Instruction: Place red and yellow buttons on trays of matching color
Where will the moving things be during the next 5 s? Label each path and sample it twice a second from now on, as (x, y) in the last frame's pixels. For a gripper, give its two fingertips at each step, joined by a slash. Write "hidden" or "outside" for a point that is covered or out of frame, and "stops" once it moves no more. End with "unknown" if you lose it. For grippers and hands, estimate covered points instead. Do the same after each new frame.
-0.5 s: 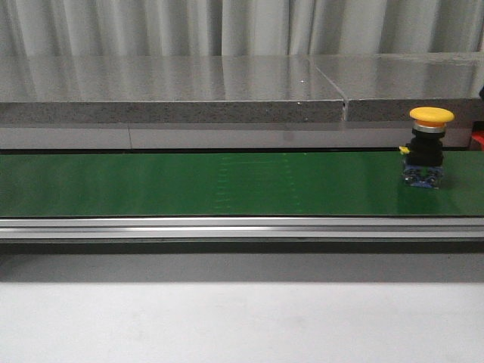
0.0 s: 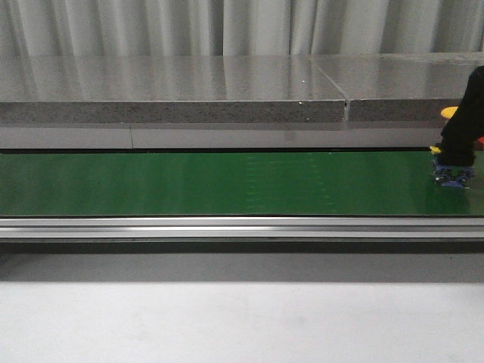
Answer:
robot's right gripper: (475, 142)/outside (474, 144)/outside outside outside outside outside outside outside outside outside outside

